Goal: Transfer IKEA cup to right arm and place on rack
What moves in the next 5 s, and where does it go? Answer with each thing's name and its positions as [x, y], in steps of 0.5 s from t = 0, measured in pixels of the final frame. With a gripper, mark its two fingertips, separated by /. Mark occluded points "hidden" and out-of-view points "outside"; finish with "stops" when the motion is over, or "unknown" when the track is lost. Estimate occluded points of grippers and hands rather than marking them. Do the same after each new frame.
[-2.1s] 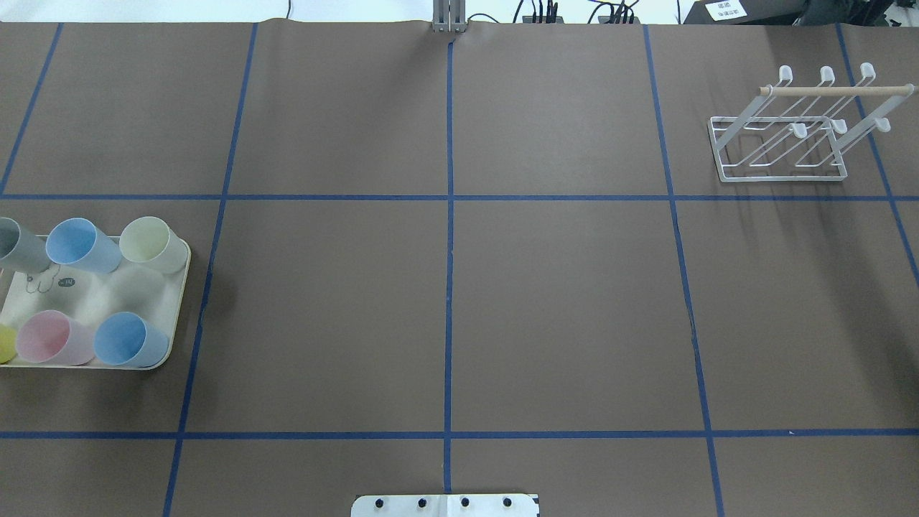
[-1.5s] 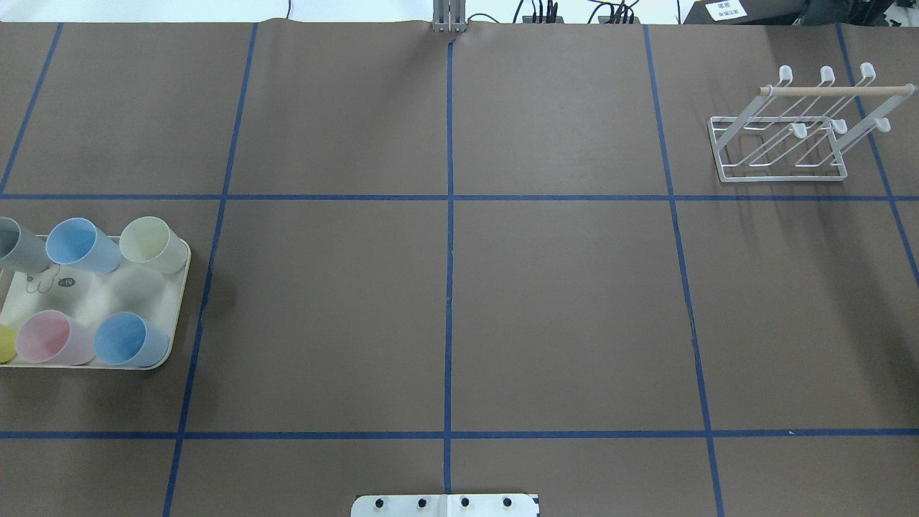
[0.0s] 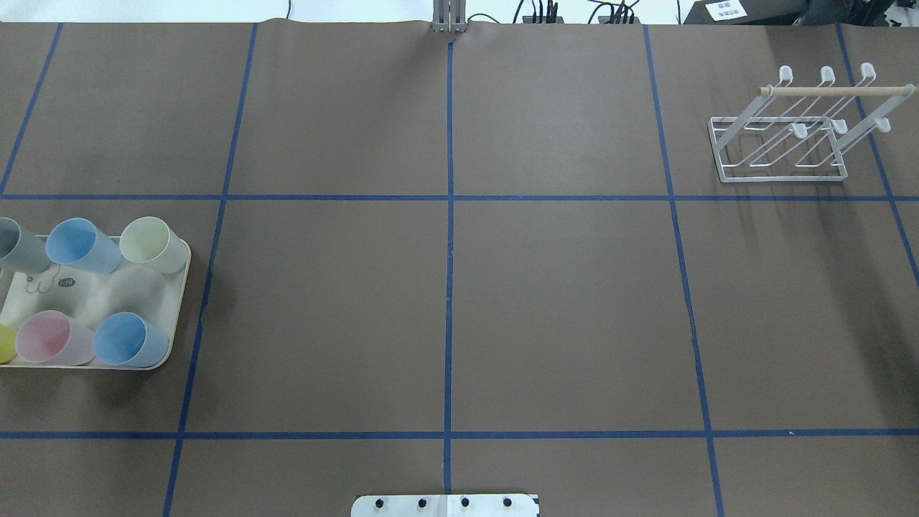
grey cup: [19, 246] [19, 246] [19, 246] [16, 248] [2, 206] [17, 78] [113, 68] [194, 49] [272, 27] [340, 7] [333, 7]
robot's left gripper: outside outside outside outside outside outside [130, 80]/[132, 80] [237, 83]/[239, 82] [281, 56]/[283, 54] [290, 16]/[291, 14] [283, 19]/[283, 17]
robot's right gripper: outside outside outside outside [914, 163]/outside [771, 113]/[821, 118] [589, 109]/[637, 113] [457, 117]/[507, 131] [436, 89]/[461, 136] [444, 62]/[446, 129] [449, 54]/[442, 127]

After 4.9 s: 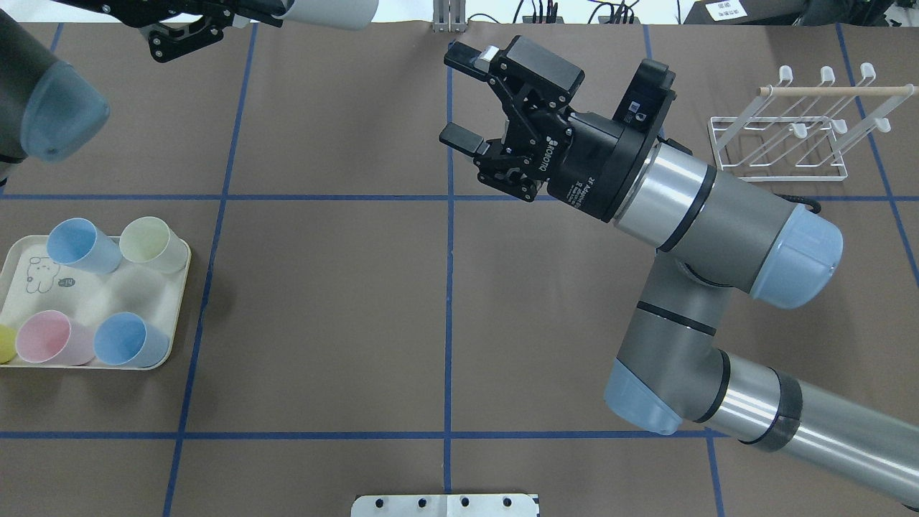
grey cup: [327, 0] [347, 25] [358, 33] [363, 38] [371, 60] [372, 65] [375, 66] [381, 66] [439, 59] [550, 43] [662, 28]
robot's left gripper: [283, 15]/[284, 12] [302, 51]/[302, 48] [314, 71]/[314, 68] [321, 83]/[321, 80] [327, 109]/[327, 106] [330, 113]/[330, 110] [328, 125]/[328, 119] [291, 158]/[285, 61] [205, 142]/[183, 43] [180, 131]/[182, 65] [135, 100]/[157, 51]
robot's right gripper: [448, 55]/[443, 127] [437, 43]/[427, 122] [417, 31]/[405, 116] [414, 31]/[401, 117] [414, 31]/[400, 117] [413, 35]/[399, 114] [410, 41]/[401, 101] [415, 38]/[405, 98] [470, 36]/[467, 81] [530, 13]/[551, 39] [661, 4]/[696, 11]

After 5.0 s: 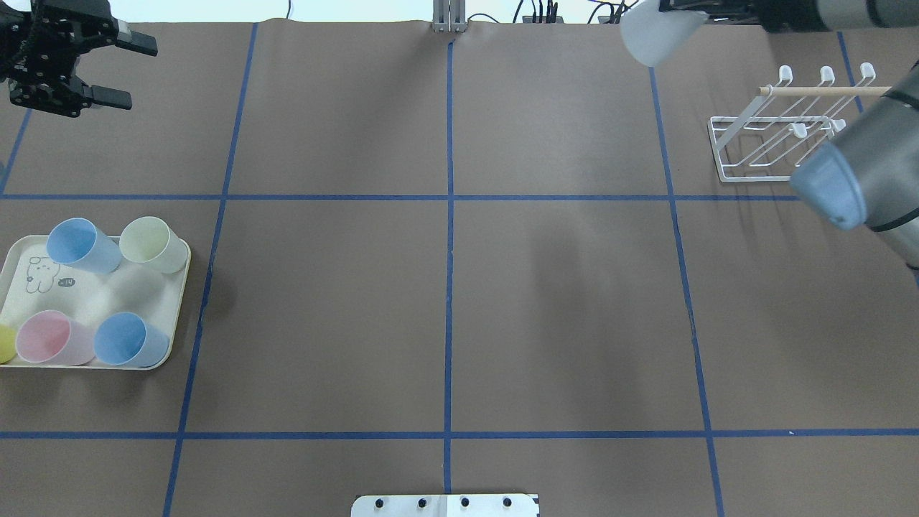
grey cup: [662, 27] [729, 66] [795, 105] [827, 125] [821, 130] [793, 149] stops
robot's left gripper: [135, 100]/[157, 51] [113, 95]/[143, 53] [103, 103]/[133, 62] [100, 108]/[130, 67] [99, 111]/[129, 70] [93, 129]/[129, 101] [38, 159]/[85, 151] outside/[55, 202] [10, 228]/[60, 233] [41, 249]/[63, 252] [50, 251]/[52, 251]
robot's right gripper: [660, 4]/[695, 11] [788, 60]/[828, 54] [818, 99]/[859, 92] [818, 104]/[858, 98] [811, 114]/[851, 107] [802, 120]/[859, 111] [799, 119]/[855, 111] [794, 120]/[850, 110] [791, 121]/[847, 111] [787, 121]/[842, 111] [791, 131]/[846, 124]

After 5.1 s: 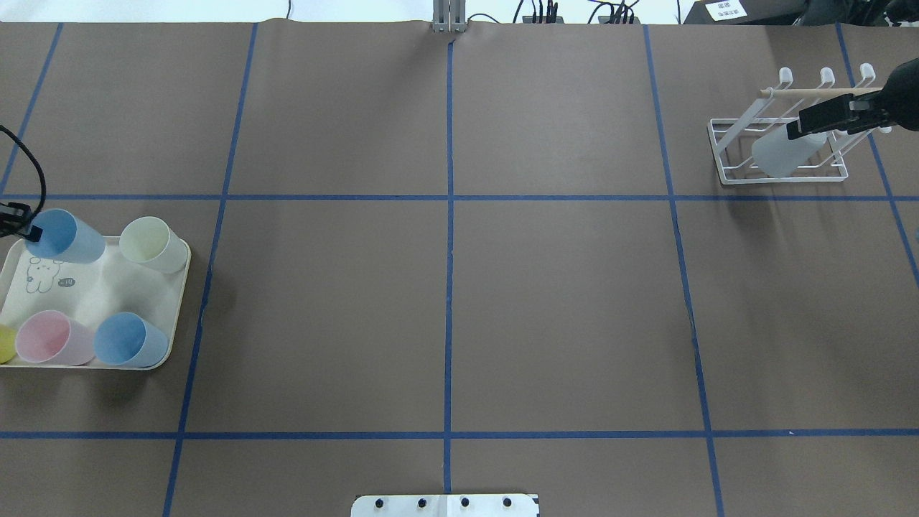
light blue cup: [65, 237] [80, 220] [97, 202] [171, 182] [279, 178] [360, 201] [379, 197] [387, 202] [395, 208] [409, 213] [414, 212]
robot's left gripper: [40, 239]/[42, 239] [32, 222]/[34, 222] [68, 208]/[70, 207] [162, 179]/[163, 178] [282, 208]/[281, 206] [348, 236]/[348, 234] [366, 234]/[364, 231] [374, 242]/[372, 239] [385, 251]/[383, 248] [399, 256]/[398, 252] [403, 254]/[401, 250]
robot's right gripper: [788, 132]/[843, 127] [741, 139]/[796, 143] [688, 119]/[740, 133] [661, 110]/[707, 131] [638, 109]/[679, 133] [598, 119]/[624, 153] [526, 108]/[545, 161] [474, 128]/[486, 187] [451, 137]/[464, 198] [425, 137]/[442, 199] [412, 141]/[430, 203]

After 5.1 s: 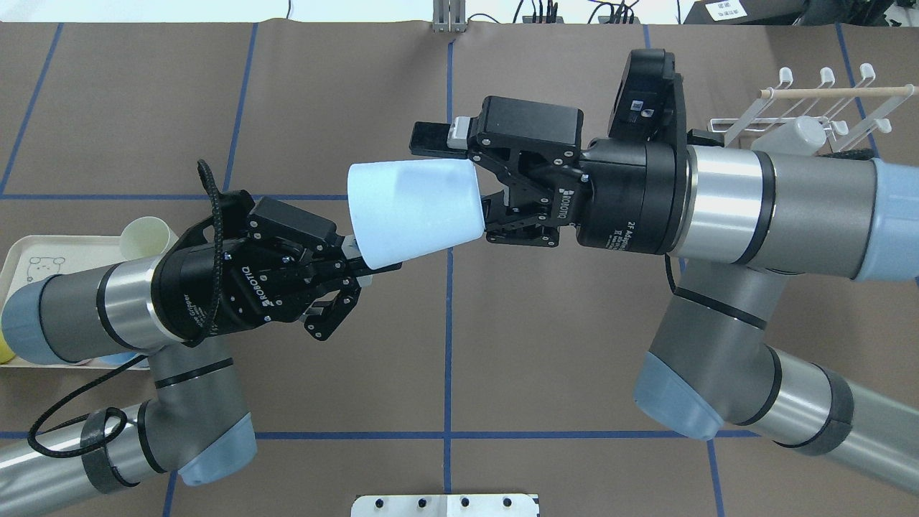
light blue cup: [415, 211] [409, 213] [402, 215] [427, 196] [495, 155] [634, 106] [732, 88] [864, 86] [878, 110] stops
robot's left gripper: [402, 253]/[401, 250] [401, 252]/[400, 248] [402, 255]/[390, 229] [355, 242]/[304, 159] [260, 174]/[237, 104] [187, 132]/[205, 81] [141, 116]/[176, 80] [128, 114]/[167, 82] stops
robot's right gripper: [412, 142]/[430, 204] [412, 144]/[429, 204] [408, 154]/[422, 197] [432, 143]/[443, 187] [535, 76]/[543, 117] [648, 61]/[667, 84] [784, 38]/[817, 44] [851, 66]/[888, 59] [861, 86]/[896, 78] [861, 93]/[896, 85] [855, 90]/[890, 82]

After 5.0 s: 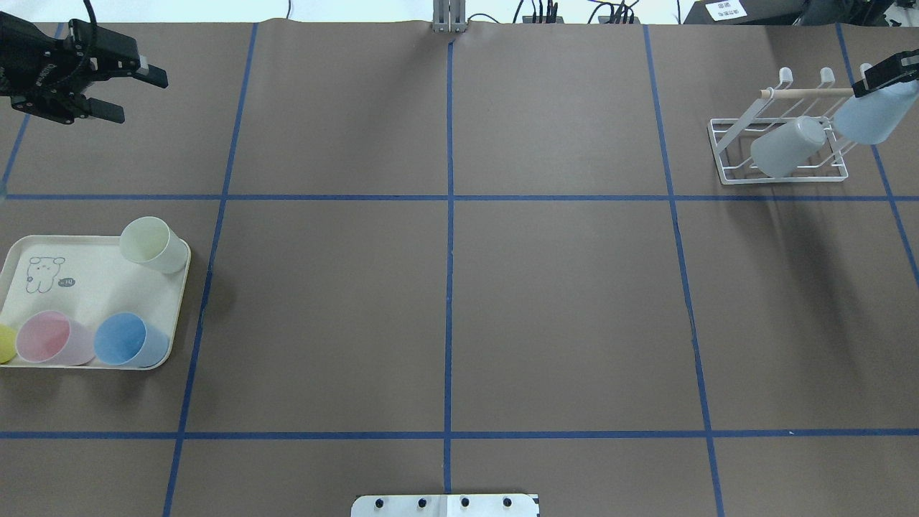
light blue cup: [875, 111] [871, 113] [867, 116] [862, 121] [857, 127] [848, 134] [831, 144] stops
robot's left gripper: [126, 114]/[165, 81] [126, 114]/[166, 81] [126, 113]/[166, 81] [127, 113]/[166, 81] [125, 115]/[164, 82] [121, 116]/[161, 86] [102, 126]/[144, 103] [76, 165]/[124, 152] [78, 215]/[129, 209] [94, 230]/[130, 227] [108, 241]/[139, 239]
robot's right gripper: [855, 90]/[890, 82] [851, 92]/[885, 85] [846, 95]/[880, 88] [841, 101]/[875, 93] [834, 109]/[867, 100] [821, 115]/[859, 105] [815, 113]/[863, 100] [807, 103]/[856, 91] [804, 101]/[852, 88] [807, 101]/[855, 86] [818, 114]/[867, 99]

